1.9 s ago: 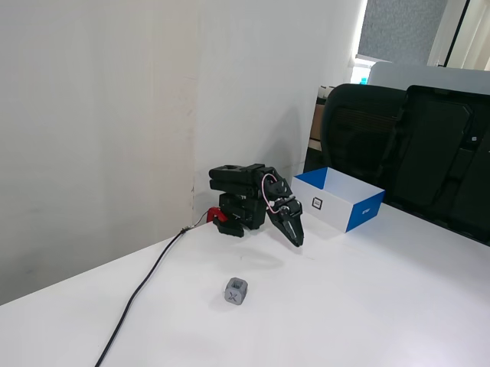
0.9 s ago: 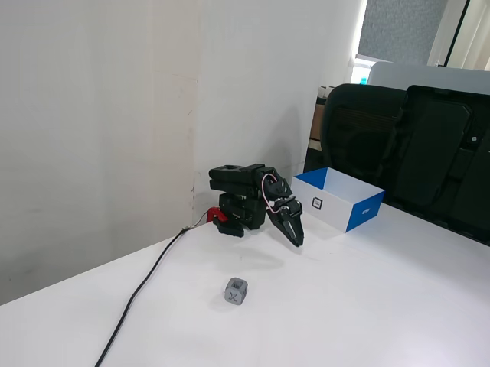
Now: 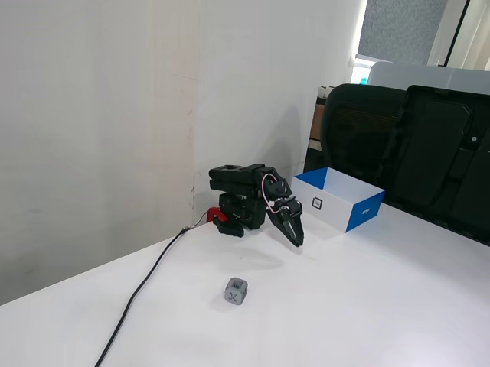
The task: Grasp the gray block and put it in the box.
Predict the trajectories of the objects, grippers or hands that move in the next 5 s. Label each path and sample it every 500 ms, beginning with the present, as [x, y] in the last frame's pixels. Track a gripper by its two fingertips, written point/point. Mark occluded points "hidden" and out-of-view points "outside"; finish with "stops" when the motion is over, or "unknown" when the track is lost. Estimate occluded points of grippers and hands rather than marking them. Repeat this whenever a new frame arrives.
black robot gripper: [298, 246]/[302, 244] [298, 246]/[302, 244] [294, 247]/[298, 245] [288, 245]/[292, 243] [278, 247]/[281, 246] [266, 254]/[268, 254] [254, 261]/[254, 261] [247, 264]/[243, 267] [242, 267]/[235, 274] [240, 274]/[231, 284] [238, 283]/[228, 294]

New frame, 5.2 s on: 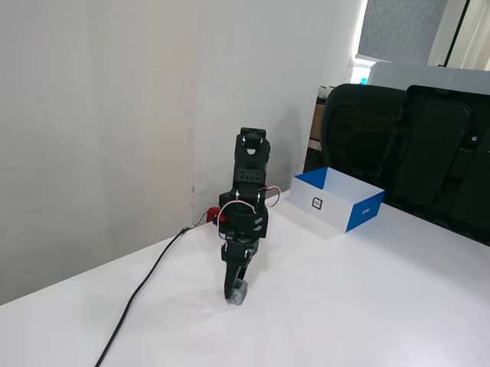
gray block: [236, 291] [236, 293] [247, 287] [313, 249] [368, 209] [378, 173] [362, 164] [344, 169] [323, 196] stops
black robot gripper: [237, 286]/[227, 298] [240, 287]/[234, 299] [250, 284]/[246, 294] [310, 247]/[317, 252] [360, 209]/[378, 209] [370, 176]/[387, 170] [356, 168]/[370, 161] [337, 166]/[352, 160] [333, 165]/[349, 160] [346, 169]/[355, 166] [345, 184]/[352, 181]

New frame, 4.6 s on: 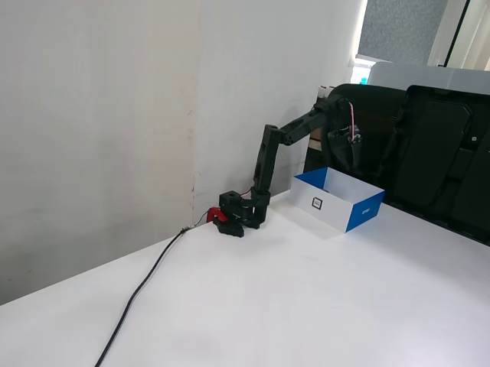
black robot gripper: [348, 170]/[356, 167] [344, 187]/[351, 185] [336, 205]/[343, 203] [323, 224]/[328, 221] [314, 232]/[319, 227] [308, 238]/[312, 234] [304, 245]/[307, 241] [300, 248]/[303, 245] stops

